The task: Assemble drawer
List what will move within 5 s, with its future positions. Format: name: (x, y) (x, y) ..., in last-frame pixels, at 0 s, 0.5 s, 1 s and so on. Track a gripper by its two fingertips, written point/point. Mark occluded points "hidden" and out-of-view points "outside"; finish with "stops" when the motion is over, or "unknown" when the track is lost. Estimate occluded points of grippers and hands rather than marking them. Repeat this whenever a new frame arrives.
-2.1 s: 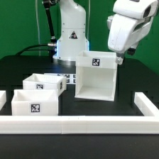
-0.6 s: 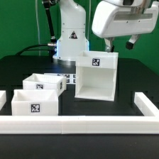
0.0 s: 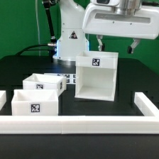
white drawer housing: (96, 76) (96, 76) (96, 76) (96, 76) (96, 77) (97, 78) (102, 86) (104, 87) (104, 87) (107, 85) (113, 84)
gripper: (105, 50)/(128, 52) (104, 55)/(127, 56) (104, 60)/(127, 60) (111, 60)/(120, 60) (115, 60)/(116, 60) (115, 61)/(116, 61) (123, 68)/(124, 68) (127, 71)/(129, 70) (129, 71)/(130, 71) (127, 72)/(128, 72) (127, 72)/(128, 72)

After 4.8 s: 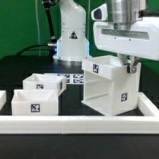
white drawer housing: (111, 85) (117, 83) (121, 87) (124, 90) (126, 92) stops
gripper: (129, 72)/(130, 72) (128, 72)/(129, 72) (132, 76)/(133, 76) (140, 78)/(140, 78) (140, 79)/(141, 80) (130, 74)/(146, 80) (116, 62)/(142, 65) (109, 63)/(138, 63) (105, 65)/(134, 61) (64, 63)/(92, 58) (42, 75)/(70, 71)

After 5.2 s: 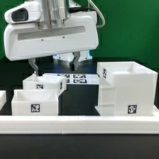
white drawer with knob: (35, 104) (35, 104) (35, 104) (35, 104) (34, 104) (33, 104) (33, 103) (35, 94) (43, 95) (54, 97) (63, 99)
gripper: (42, 75)/(70, 71) (39, 87)/(65, 83) (38, 98)/(64, 94) (39, 106)/(64, 102) (43, 105)/(59, 103) (50, 104)/(52, 104) (50, 104)/(52, 103) (51, 92)/(52, 92) (54, 92)/(55, 92) (57, 93)/(58, 93) (62, 94)/(63, 94)

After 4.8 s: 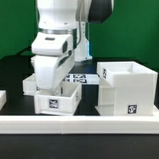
white drawer housing: (127, 93) (127, 93) (127, 93) (128, 93) (128, 93) (128, 93) (130, 93) (131, 93) stops
white drawer with knob: (58, 98) (68, 100) (72, 101) (82, 102) (82, 102) (81, 103) (90, 106) (92, 107) (93, 107) (94, 107) (95, 107)
gripper: (58, 94)/(58, 93) (66, 96)/(66, 95) (68, 98)/(68, 97) (76, 98)/(76, 98) (74, 99)/(74, 99) (74, 100)/(74, 100) (81, 104)/(81, 103) (81, 104)/(81, 104) (85, 104)/(85, 104) (86, 104)/(85, 104) (89, 104)/(89, 104)

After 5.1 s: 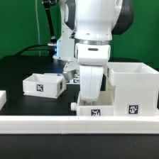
white drawer with knob: (95, 107) (95, 106) (96, 106) (96, 106) (96, 107) (96, 107) (96, 108) (96, 108) (96, 108) (96, 108) (99, 108)
gripper: (89, 104)/(89, 104) (88, 104)/(88, 104) (87, 105)/(87, 104) (87, 105)/(87, 104) (86, 105)/(85, 104) (87, 105)/(86, 100) (84, 94)/(82, 87) (74, 94)/(72, 86) (60, 101)/(57, 92) (58, 108)/(56, 98) (71, 113)/(67, 102)

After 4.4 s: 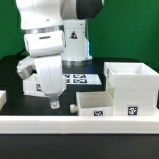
white drawer with knob: (96, 108) (99, 108) (102, 107) (105, 107) (111, 107) (118, 107) (123, 107) stops
gripper: (56, 107)/(54, 97) (70, 113)/(66, 102) (71, 114)/(67, 103) (82, 115)/(78, 104) (84, 115)/(81, 104) (94, 116)/(90, 104) (103, 115)/(99, 103) (80, 112)/(77, 100) (53, 90)/(56, 84) (49, 85)/(54, 79) (40, 84)/(54, 79)

